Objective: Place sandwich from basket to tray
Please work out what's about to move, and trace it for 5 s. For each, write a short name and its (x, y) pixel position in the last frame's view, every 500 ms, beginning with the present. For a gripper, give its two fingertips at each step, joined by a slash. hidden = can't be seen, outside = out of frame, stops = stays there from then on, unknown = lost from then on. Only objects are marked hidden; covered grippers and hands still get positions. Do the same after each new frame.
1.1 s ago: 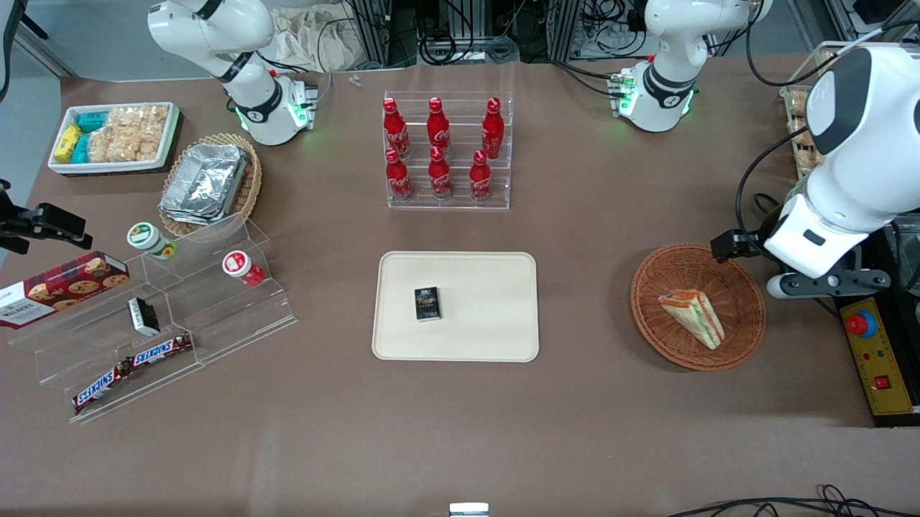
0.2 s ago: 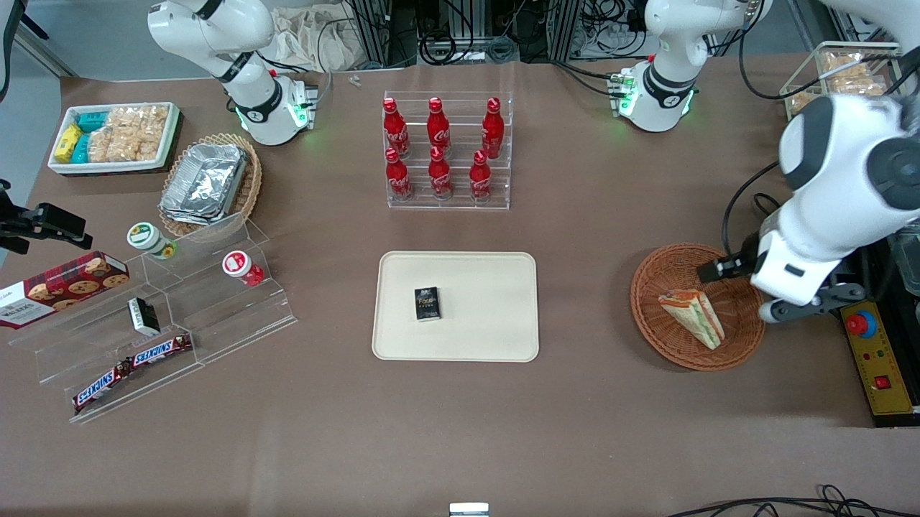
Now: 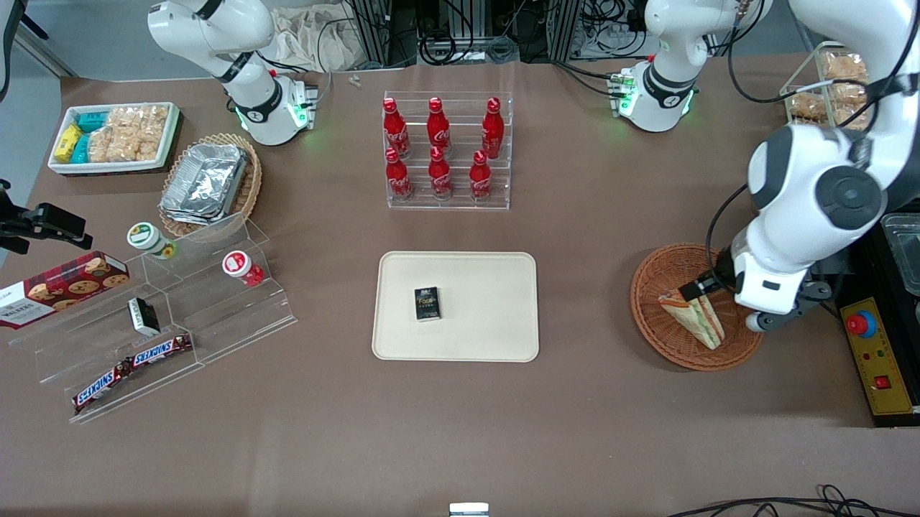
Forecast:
robot gripper: (736, 299)/(747, 314) (735, 310)/(747, 324) (730, 310)/(741, 326) (718, 309)/(728, 327) (701, 308)/(710, 326) (663, 306)/(677, 319) (624, 304)/(643, 311) (567, 309)/(588, 312) (500, 318)/(520, 319) (580, 302)/(594, 308) (668, 285)/(676, 296)

